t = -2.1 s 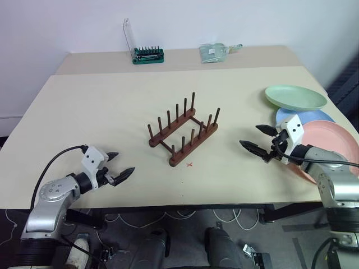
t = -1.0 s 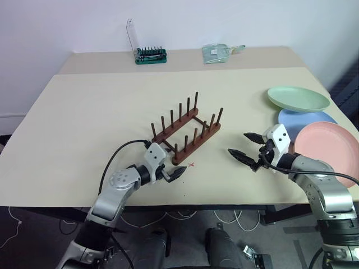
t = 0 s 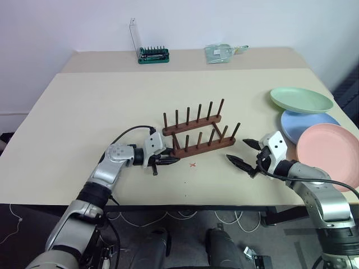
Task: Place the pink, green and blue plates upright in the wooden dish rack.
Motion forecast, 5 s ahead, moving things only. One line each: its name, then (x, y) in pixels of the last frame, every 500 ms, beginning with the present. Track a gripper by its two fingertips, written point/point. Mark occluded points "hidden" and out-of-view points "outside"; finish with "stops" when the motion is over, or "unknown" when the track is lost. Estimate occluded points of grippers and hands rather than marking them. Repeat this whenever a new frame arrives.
wooden dish rack: (200, 132) (198, 128) (198, 125) (198, 122) (196, 118) stops
pink plate: (332, 157) (330, 156) (328, 155) (327, 155) (325, 154) (327, 154) (330, 156) (324, 151) (303, 125) (248, 52) (231, 76)
left gripper: (181, 159)/(176, 150) (179, 153)/(174, 146) (177, 148)/(172, 143) (174, 143)/(170, 140) (170, 136)/(167, 134) (179, 146)/(176, 145) (207, 168)/(205, 165) (206, 167)/(205, 165) (204, 163)/(202, 161) (190, 151)/(189, 150) (183, 151)/(181, 149)
right gripper: (226, 155)/(242, 140) (224, 152)/(237, 141) (222, 145)/(230, 139) (221, 139)/(225, 137) (222, 138)/(225, 136) (241, 144)/(251, 137) (276, 165)/(293, 163) (296, 165)/(302, 159) (285, 142)/(288, 138) (240, 68)/(245, 66) (230, 76)/(233, 75)

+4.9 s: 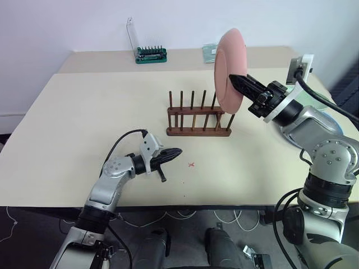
pink plate: (231, 71) (231, 96) (233, 98) (225, 96) stops
green plate: (298, 99) (296, 98) (302, 100) (294, 96) (301, 92) (311, 64) (289, 0) (191, 53) (195, 77) (198, 91) (199, 96)
left gripper: (182, 151)/(181, 149) (183, 150)/(182, 149) (187, 152)/(186, 151) (192, 154)/(190, 153) (189, 155)/(187, 154) (187, 153)/(185, 151) (175, 142)/(173, 141) (157, 145)/(155, 144) (159, 150)/(158, 149) (162, 150)/(161, 149) (170, 150)/(168, 149)
right gripper: (229, 76)/(232, 75) (233, 77)/(236, 76) (292, 67)/(319, 64) (291, 116)/(298, 106) (298, 109)/(299, 105) (292, 95)/(295, 92) (268, 33)/(275, 28) (196, 74)/(200, 71) (195, 74)/(198, 72) (195, 69)/(198, 67) (215, 82)/(223, 77)

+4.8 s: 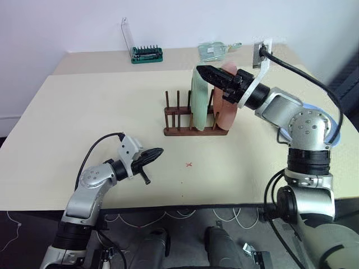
wooden dish rack: (196, 118) (196, 118) (197, 118) (197, 118) (196, 118) (196, 118) (192, 117) (189, 117) stops
pink plate: (225, 96) (225, 96) (227, 97) (227, 97) (226, 96) (226, 96) (222, 96) (218, 95) stops
green plate: (199, 96) (199, 96) (200, 96) (200, 96) (199, 96) (199, 96) (195, 96) (191, 96) stops
blue plate: (307, 126) (307, 126) (310, 124) (311, 91) (269, 30) (196, 21) (184, 40) (172, 59) (167, 72) (167, 86) (168, 100)
left gripper: (164, 150)/(162, 149) (180, 150)/(178, 149) (191, 149)/(189, 148) (189, 148)/(187, 146) (161, 144)/(160, 142) (129, 138)/(127, 137) (131, 144)/(129, 143) (133, 151)/(132, 150) (135, 152)/(133, 151) (136, 149)/(135, 148) (137, 147)/(136, 146)
right gripper: (196, 67)/(200, 66) (243, 103)/(259, 95) (281, 127)/(296, 117) (290, 104)/(294, 98) (253, 43)/(259, 39) (193, 16)/(198, 13) (180, 29)/(184, 26) (167, 42)/(170, 40) (160, 49)/(163, 47) (159, 55)/(162, 52) (154, 55)/(165, 54)

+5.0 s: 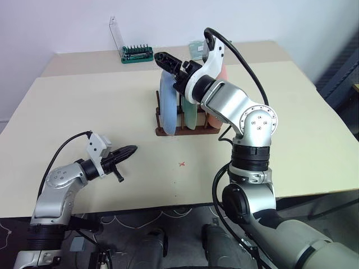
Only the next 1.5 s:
right gripper: (154, 55)/(165, 54) (196, 73)/(211, 65) (237, 90)/(257, 76) (247, 116)/(266, 100)

